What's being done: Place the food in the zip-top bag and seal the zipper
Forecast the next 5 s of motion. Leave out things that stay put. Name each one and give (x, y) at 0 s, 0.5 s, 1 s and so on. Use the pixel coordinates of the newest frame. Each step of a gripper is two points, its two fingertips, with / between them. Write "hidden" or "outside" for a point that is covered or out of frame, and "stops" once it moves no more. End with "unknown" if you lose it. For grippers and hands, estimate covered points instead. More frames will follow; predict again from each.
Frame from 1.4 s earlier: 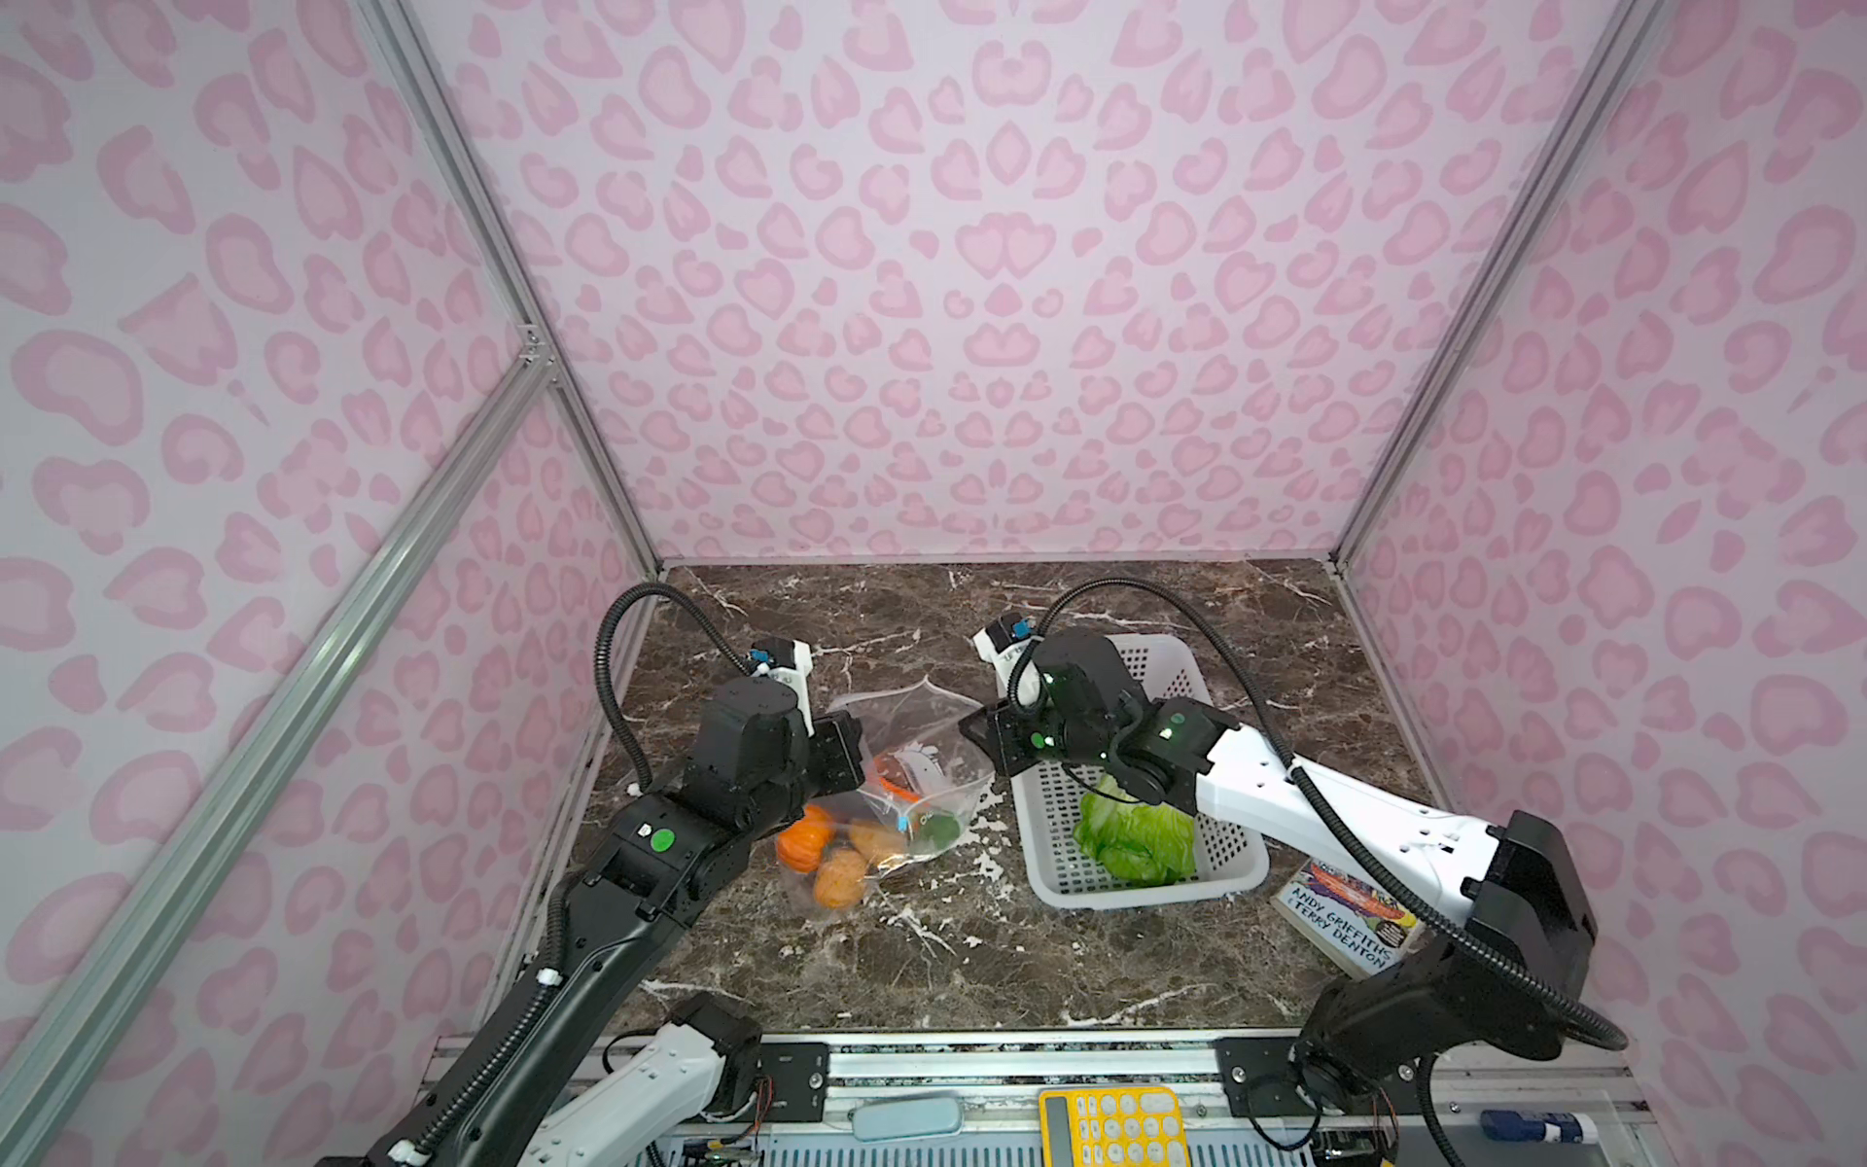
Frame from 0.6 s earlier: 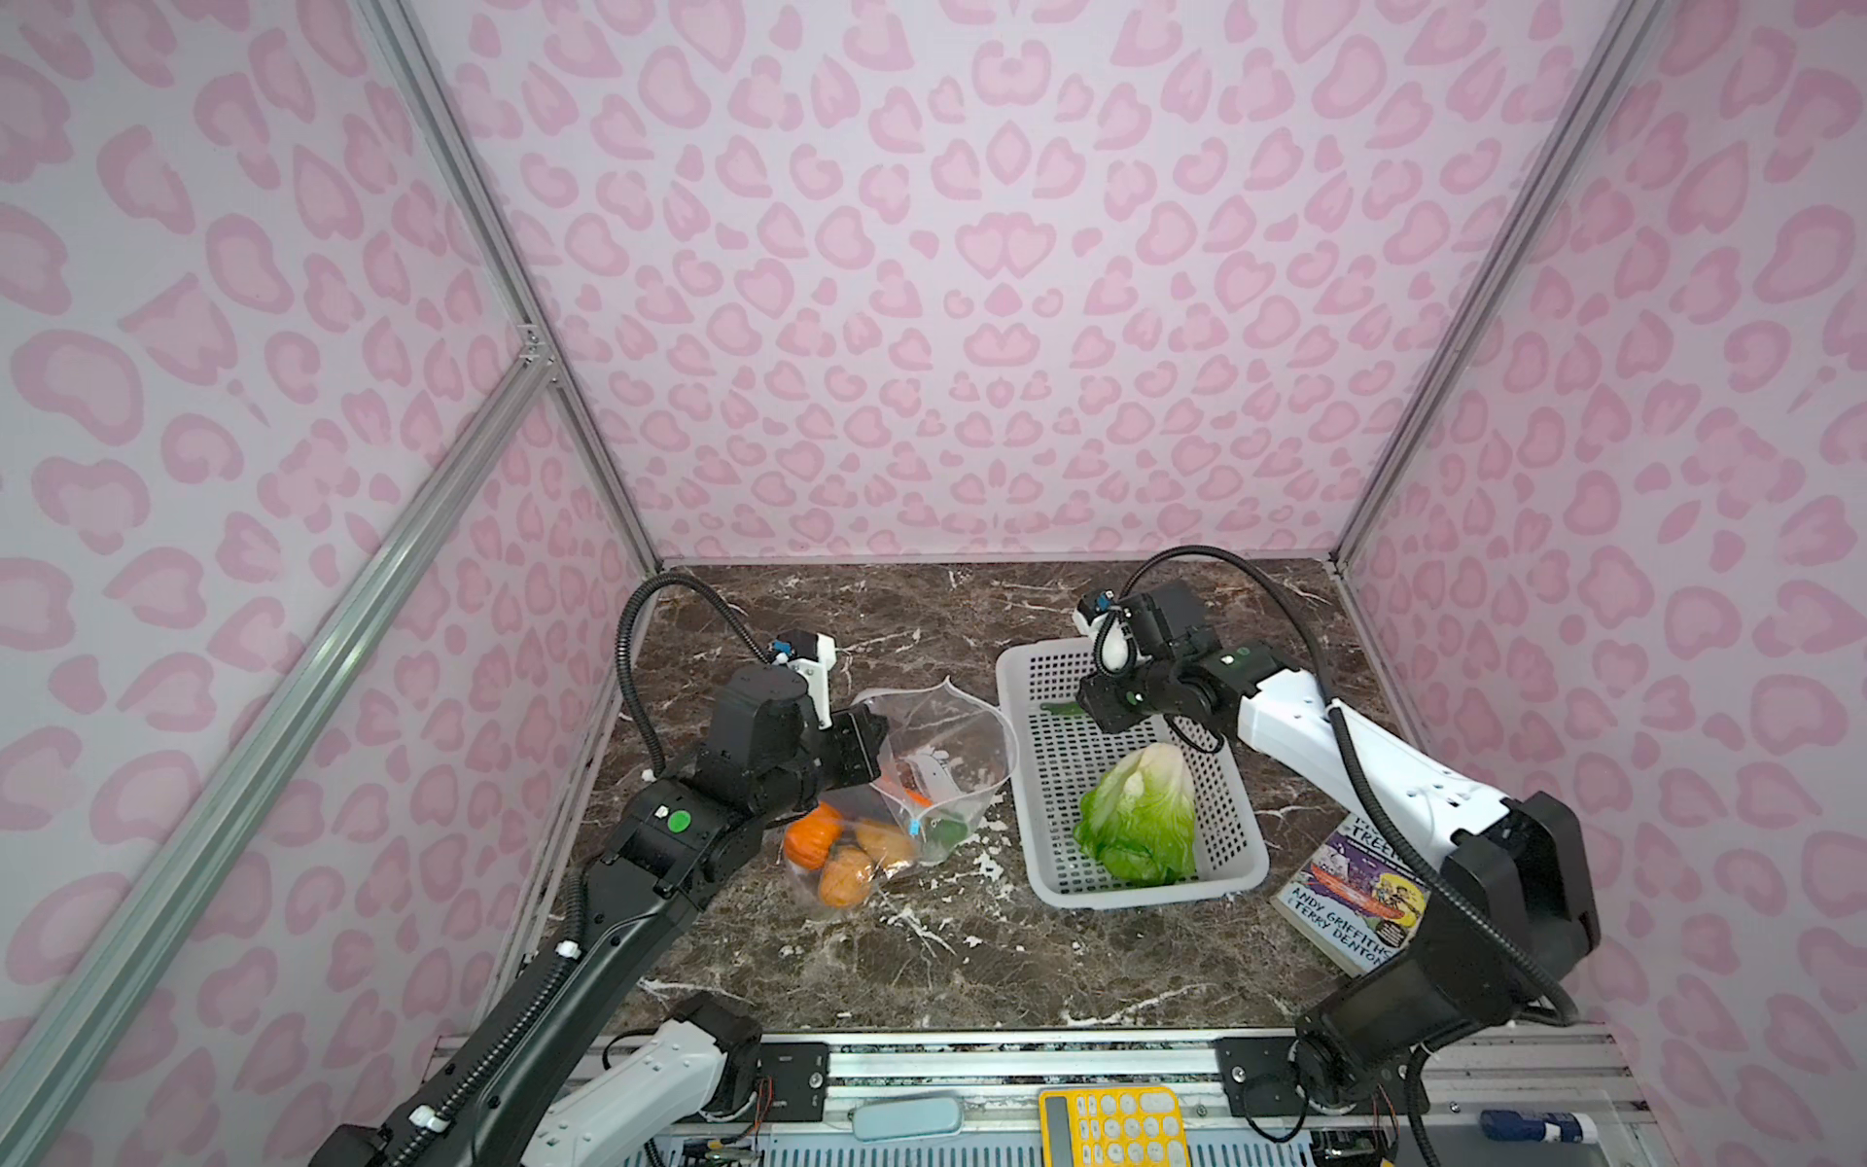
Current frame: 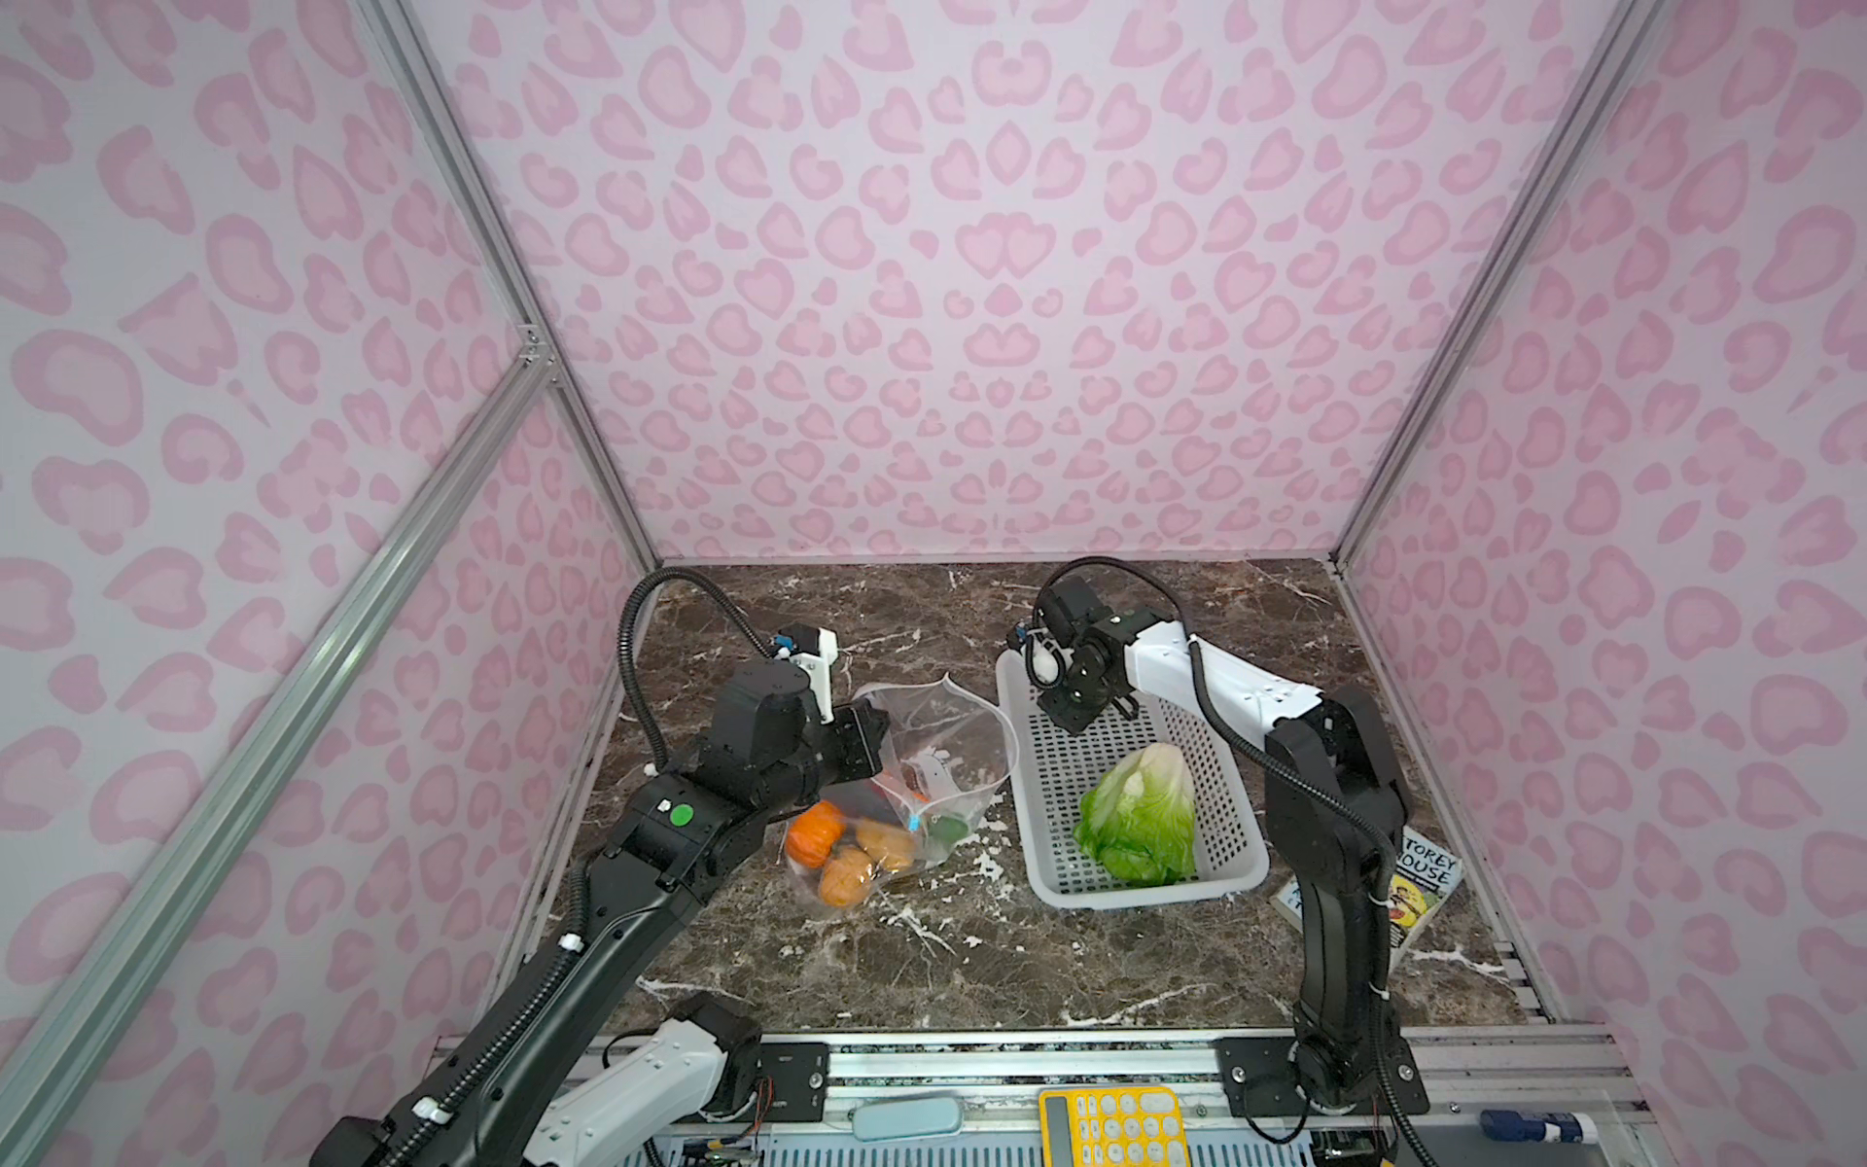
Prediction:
napa cabbage: (1138, 817) (1134, 813) (1131, 810) (1129, 808) (1126, 806) (1109, 798) stops
green chili pepper: (1074, 709) hidden hidden hidden hidden hidden hidden (1046, 646) (1016, 622) (913, 706) hidden
robot's right gripper: (1057, 722)/(1078, 698) (1057, 737)/(1074, 713) (1066, 731)/(1068, 728) (1063, 712)/(1067, 707) (1060, 712)/(1077, 689) (1053, 716)/(1067, 696) (1059, 710)/(1061, 707) (1053, 674)/(1055, 672) (1010, 625)/(1013, 622) (911, 725)/(913, 722) (891, 742)/(897, 737)

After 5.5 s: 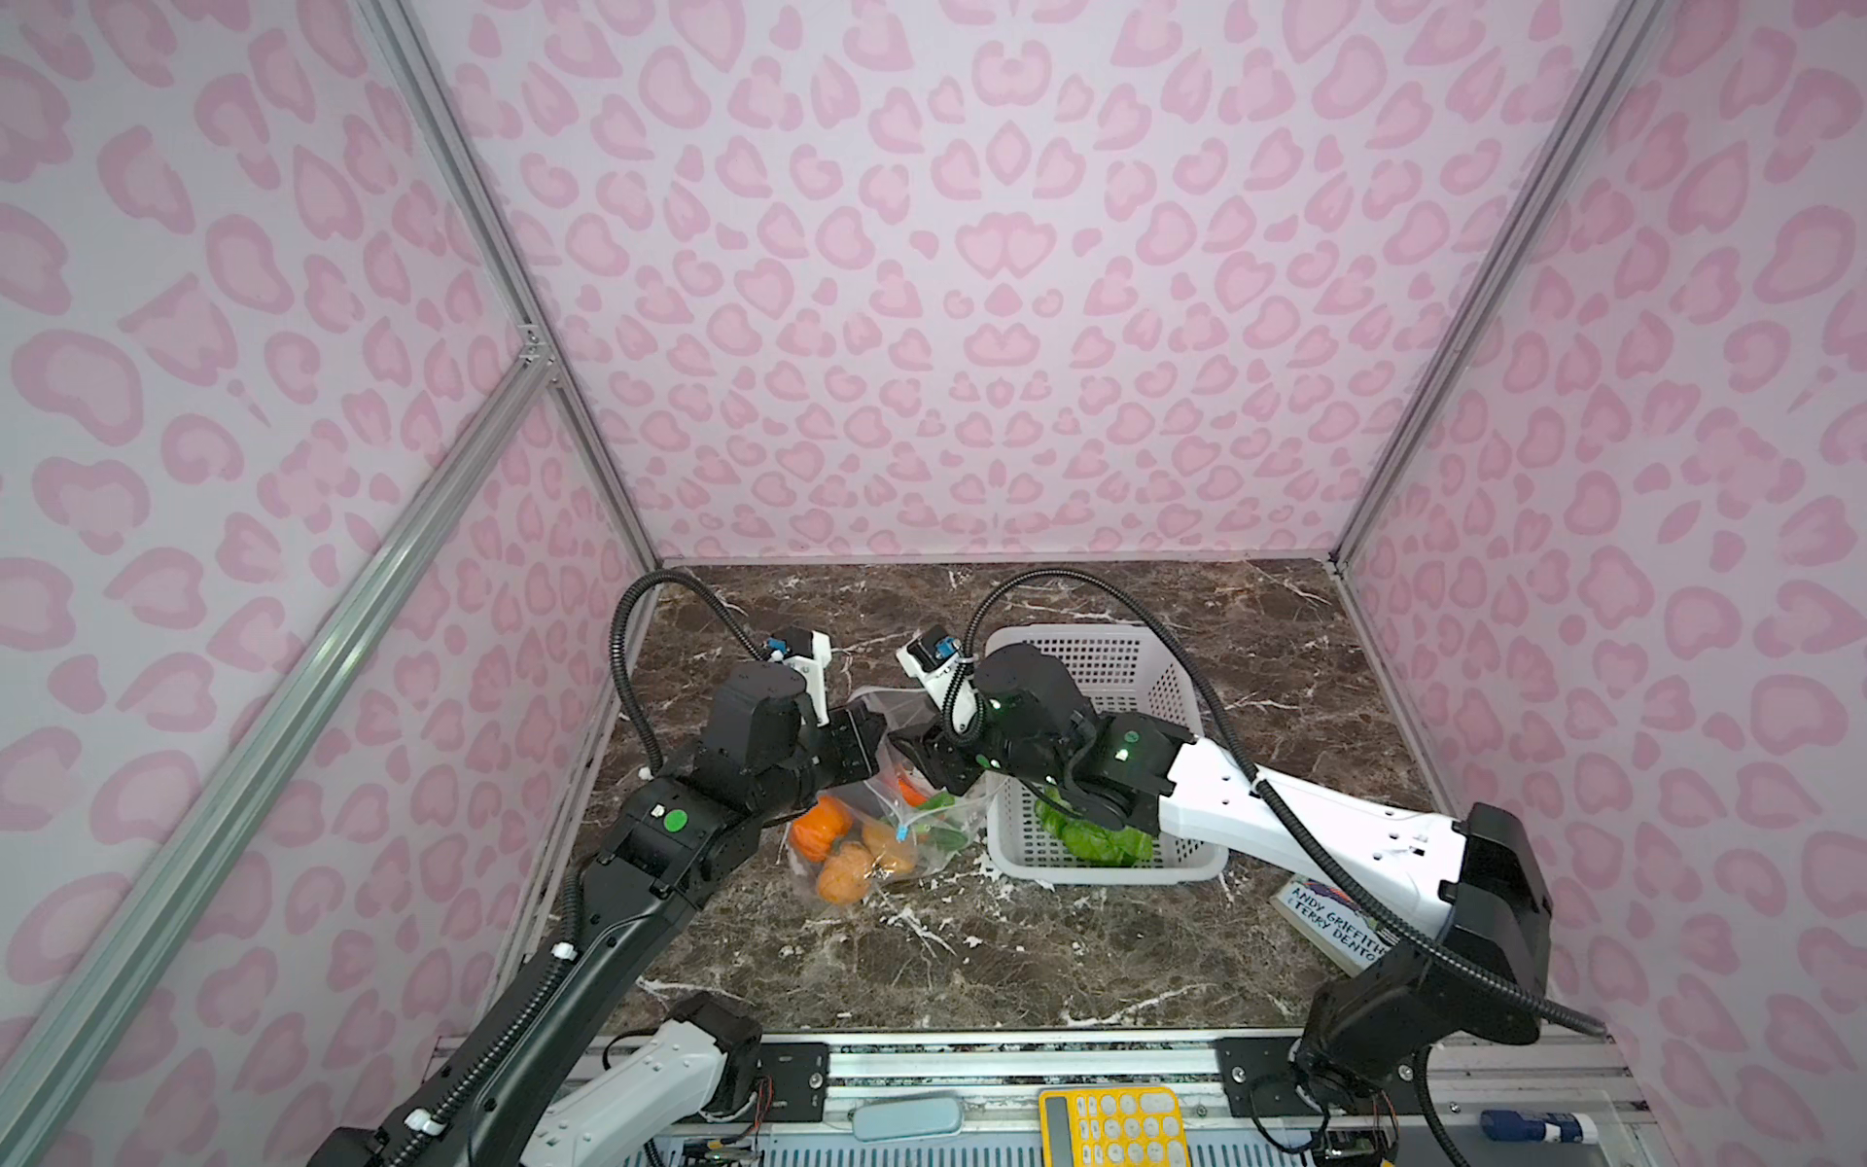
napa cabbage: (1103, 799) (1103, 799) (1103, 799) (1103, 799) (1105, 800) (1114, 802) (1114, 802) (1117, 802) (1136, 800) stops
robot's right gripper: (890, 738)/(924, 706) (1002, 667)/(1083, 638) (1093, 664)/(1172, 676) (1021, 715)/(1098, 705) (1042, 758)/(1116, 741) (1085, 790)/(1164, 789) (1087, 801)/(1162, 818) (1089, 792)/(1166, 802) (1108, 784)/(1187, 790) (1113, 795)/(1187, 811) (1113, 791)/(1169, 799)

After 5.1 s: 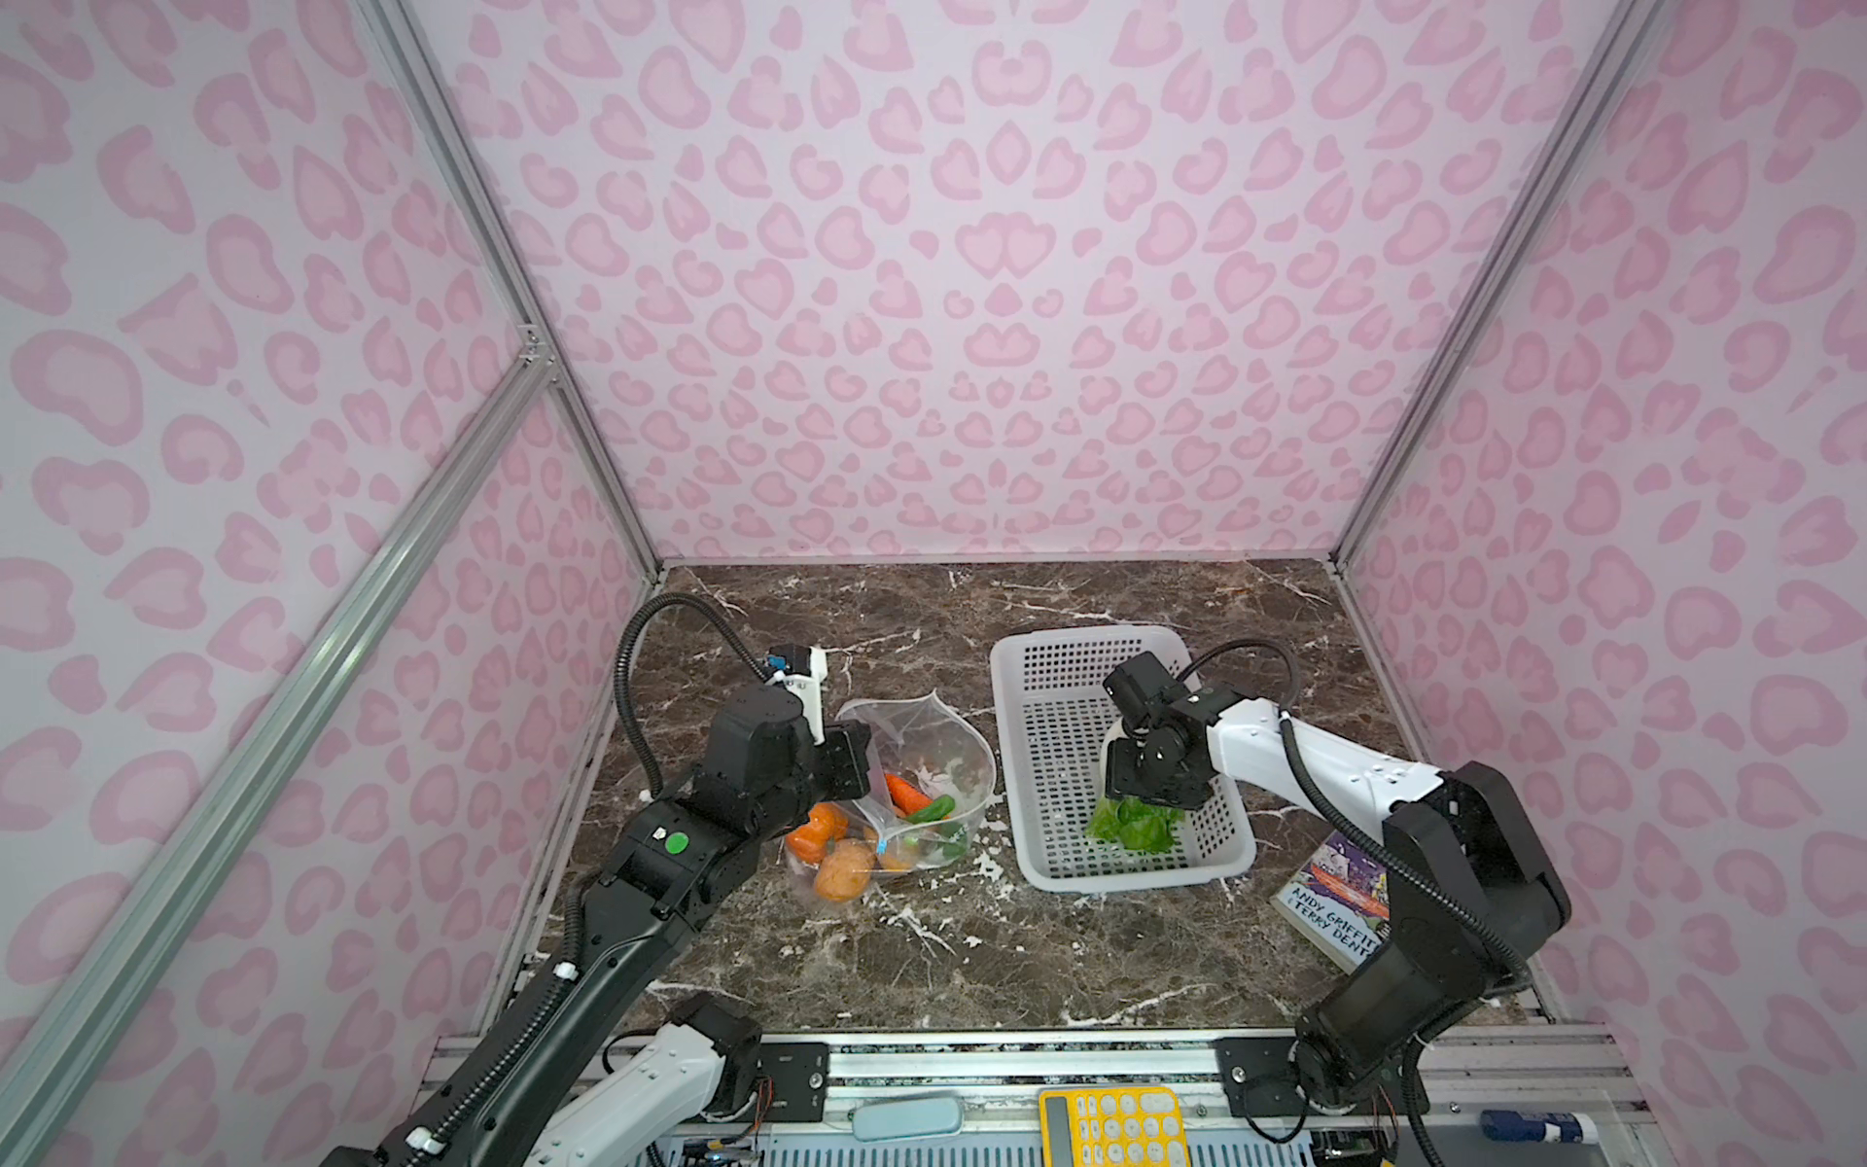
napa cabbage: (1141, 785) (1152, 703) (1088, 648) (1011, 664) (933, 680) (925, 686) (920, 672) (926, 684) (933, 684) (936, 702) (955, 721)
robot's left gripper: (868, 730)/(869, 730) (865, 721)/(867, 721) (868, 713)/(869, 713) (876, 716)/(877, 716) (883, 716)/(884, 716) (890, 719)/(891, 719) (902, 727)/(903, 727) (899, 721)/(900, 720) (914, 725)/(915, 725) (901, 723)/(902, 723) (929, 724)/(930, 724)
robot's right gripper: (1117, 789)/(1167, 796) (1136, 715)/(1170, 723) (1070, 669)/(1095, 671) (958, 705)/(981, 698) (922, 709)/(950, 701) (925, 710)/(956, 704) (900, 690)/(936, 691) (902, 709)/(940, 713) (907, 689)/(938, 700) (907, 719)/(938, 730) (923, 738)/(971, 747)

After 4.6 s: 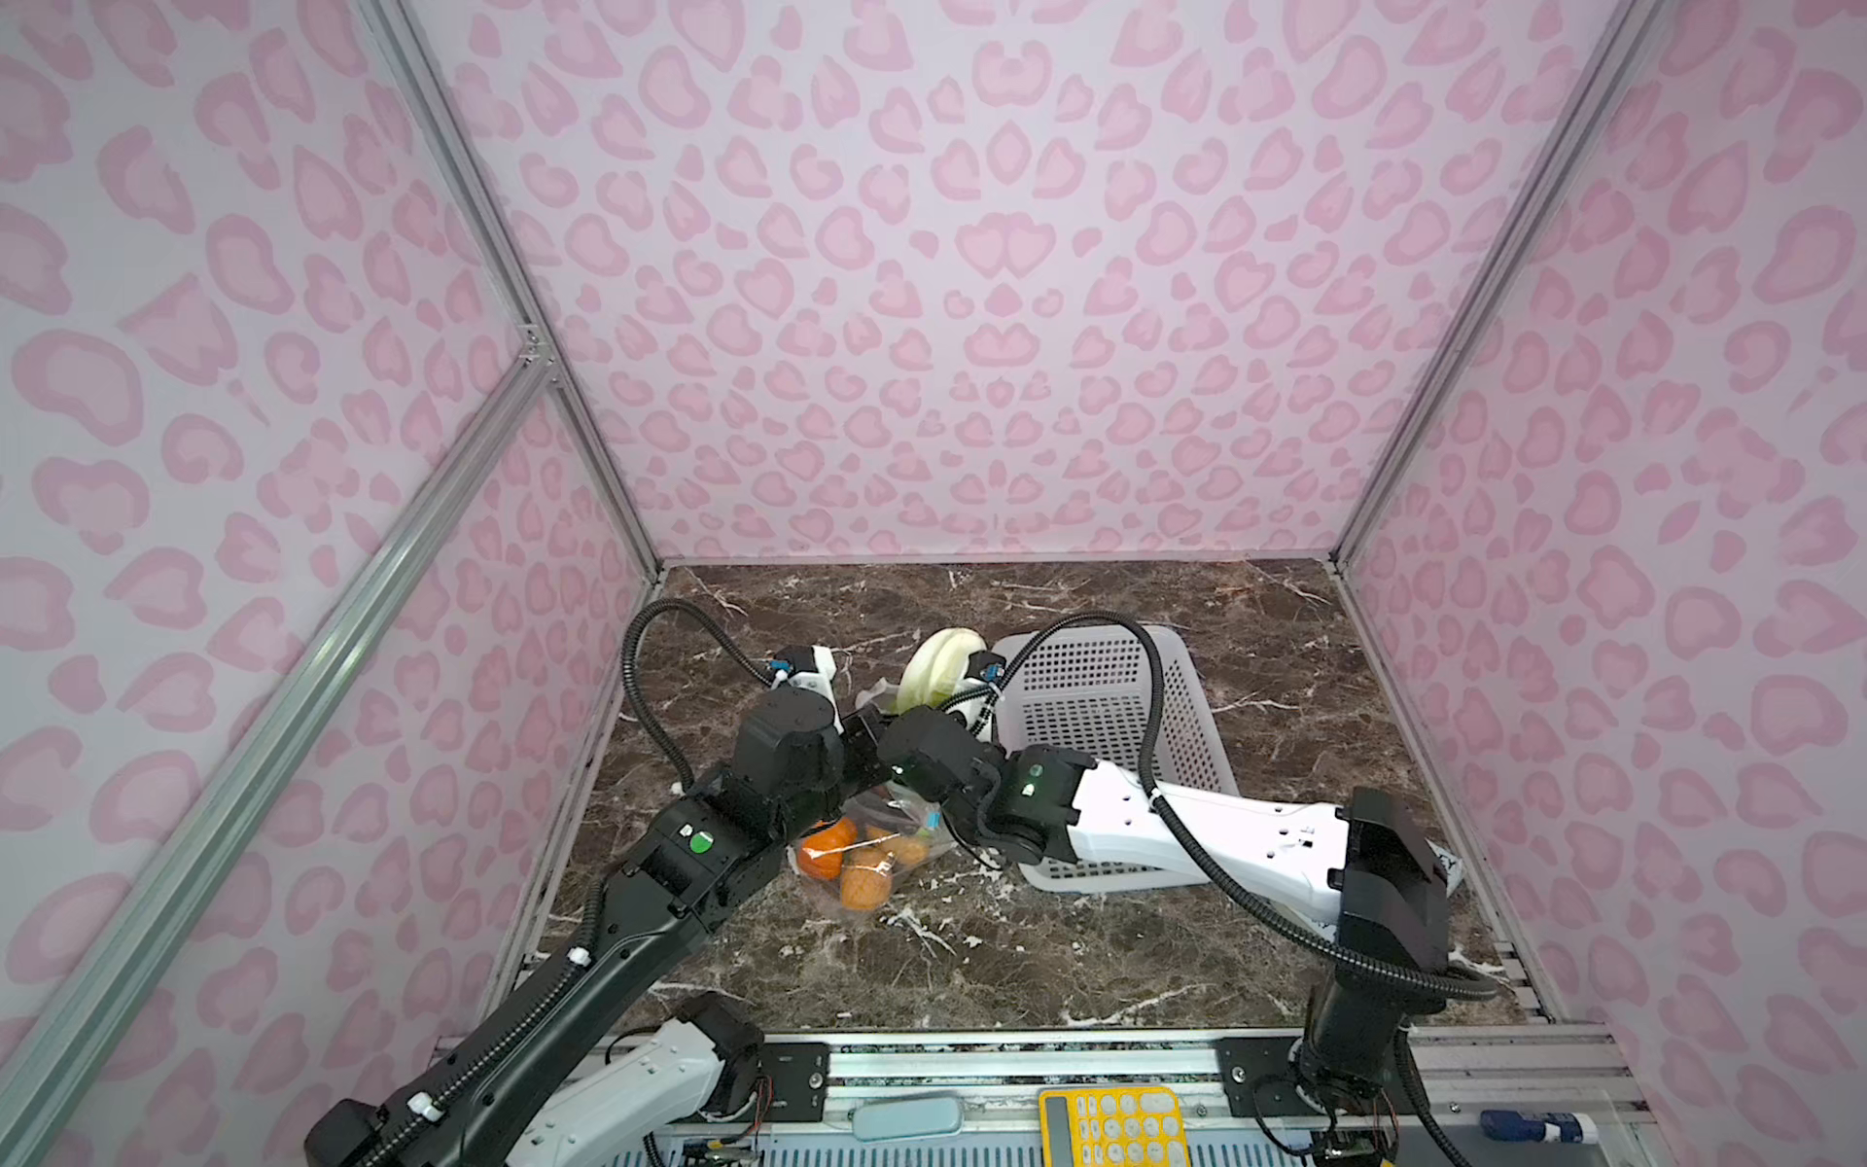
napa cabbage: (936, 709) (962, 726) (989, 745) (1008, 755) (1003, 748) (994, 747) (988, 751) (992, 729) (1004, 699) (1023, 706) (1016, 773)
orange fruit: (826, 849) (832, 847) (837, 846) (837, 846) (837, 846) (836, 846) (835, 846) (829, 842) (833, 829) (862, 803) (864, 813)
robot's left gripper: (903, 722)/(904, 721) (944, 724)/(945, 724) (972, 746)/(973, 746) (979, 748)/(980, 748) (979, 758)/(980, 758) (978, 762)/(979, 762) (974, 766)/(975, 766) (959, 743)/(960, 743) (923, 717)/(924, 717) (936, 716)/(937, 716) (937, 729)/(938, 729)
robot's right gripper: (907, 724)/(939, 734) (935, 737)/(983, 746) (960, 763)/(1012, 773) (973, 761)/(1032, 779) (984, 725)/(1044, 745) (979, 711)/(1028, 725) (961, 738)/(1017, 747) (988, 734)/(1013, 737) (1003, 678)/(1024, 678) (1023, 693)/(1041, 689) (1000, 786)/(1016, 781)

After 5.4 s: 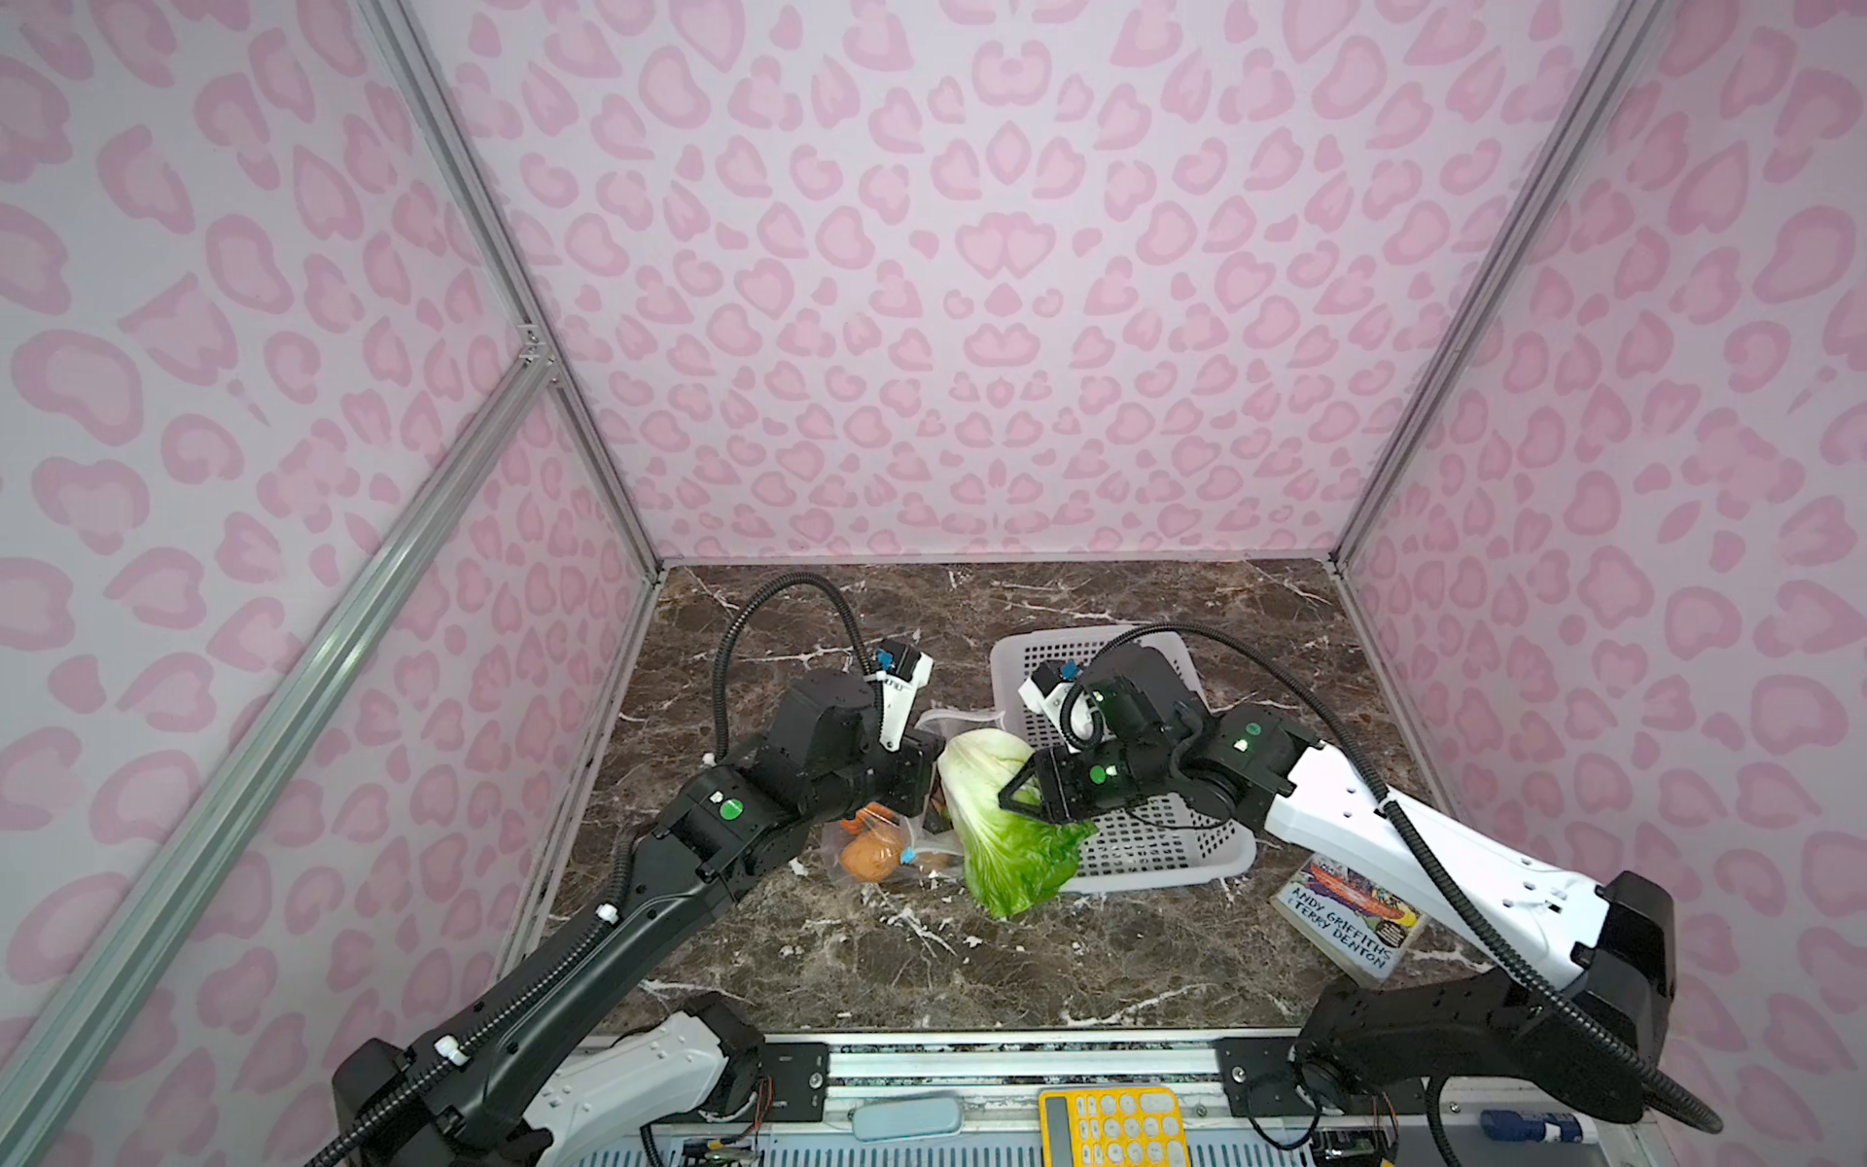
napa cabbage: (1009, 823) (998, 811) (998, 796) (1001, 778) (1015, 776) (1020, 774) (1019, 770) (1017, 766) (1013, 762) (1010, 756) (1012, 743)
brown potato: (869, 855) (875, 858) (878, 858) (883, 856) (887, 853) (891, 851) (892, 850) (893, 849) (893, 849) (895, 854) (929, 860)
tan oblong potato: hidden hidden (910, 831) (914, 825) (921, 817) (925, 813) (925, 812) (924, 811) (922, 811) (922, 817) (951, 823)
robot's left gripper: (945, 743)/(945, 744) (967, 765)/(967, 765) (970, 761)/(971, 761) (971, 755)/(972, 755) (995, 741)/(995, 741) (1010, 739)/(1011, 739) (1007, 738)/(1008, 738) (1005, 739)/(1006, 739) (1001, 736)/(1002, 736) (1009, 738)/(1009, 738) (1001, 720)/(1001, 720)
robot's right gripper: (1001, 802)/(1018, 798) (979, 786)/(1000, 785) (978, 769)/(1002, 769) (964, 749)/(997, 757) (995, 735)/(1041, 755) (1026, 714)/(1083, 731) (1055, 766)/(1102, 780) (1017, 773)/(1056, 782) (1024, 761)/(1045, 764) (1011, 751)/(1033, 752) (1018, 728)/(1031, 722)

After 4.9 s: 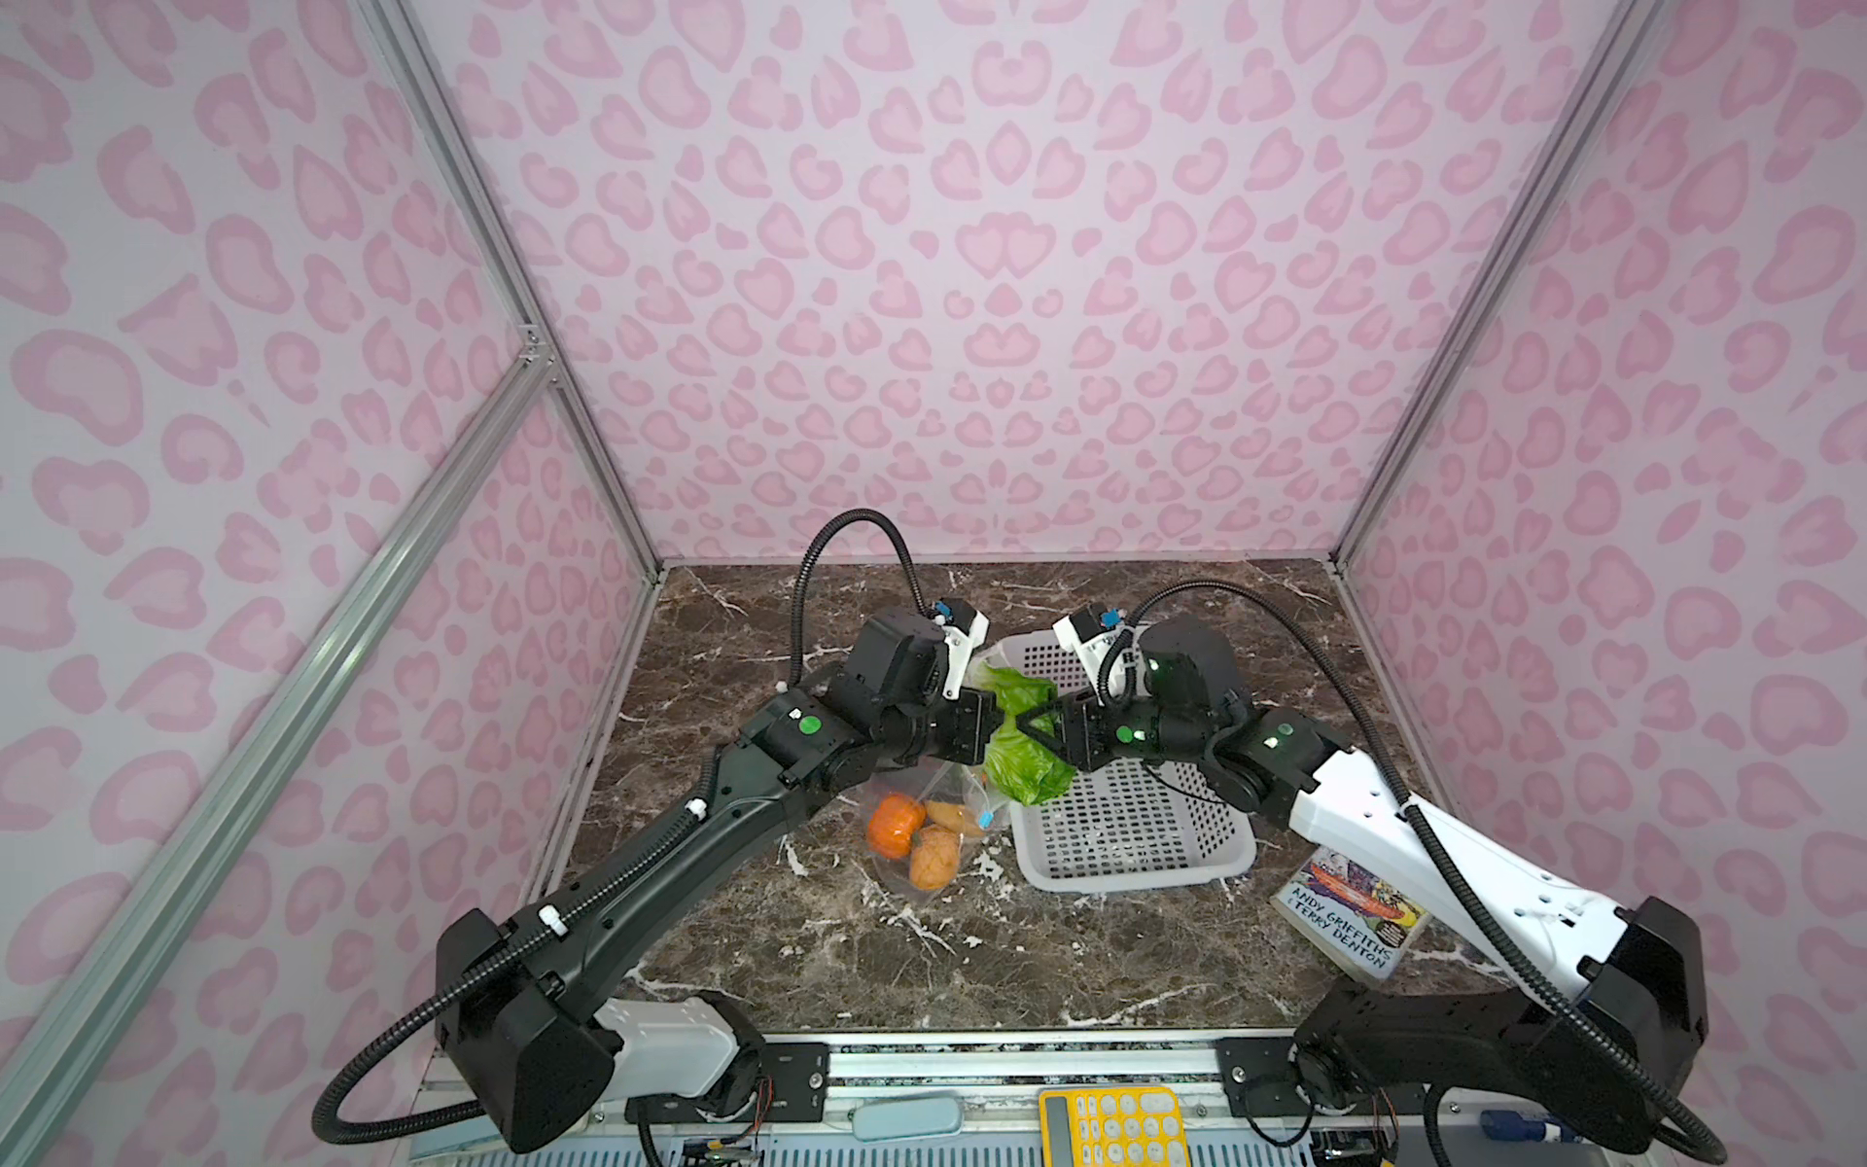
napa cabbage: (1012, 738) (1003, 758) (981, 756) (986, 759) (986, 759) (979, 754) (974, 752) (978, 743) (970, 732) (943, 737) (931, 744)
robot's left gripper: (1004, 718)/(1005, 718) (995, 718)/(996, 718) (987, 717)/(988, 717) (959, 702)/(960, 702) (960, 702)/(961, 703) (961, 704)/(962, 704) (963, 706)/(964, 706) (962, 701)/(963, 702) (909, 688)/(910, 688) (876, 693)/(877, 693) (923, 680)/(924, 680)
robot's right gripper: (1016, 724)/(1031, 718) (1017, 751)/(1032, 743) (981, 738)/(1013, 730) (1065, 698)/(1098, 698) (1055, 783)/(1074, 785) (1017, 762)/(1040, 764) (1000, 757)/(1015, 760) (997, 746)/(998, 747) (1023, 715)/(1024, 715) (1021, 698)/(1023, 698) (1015, 722)/(1016, 722)

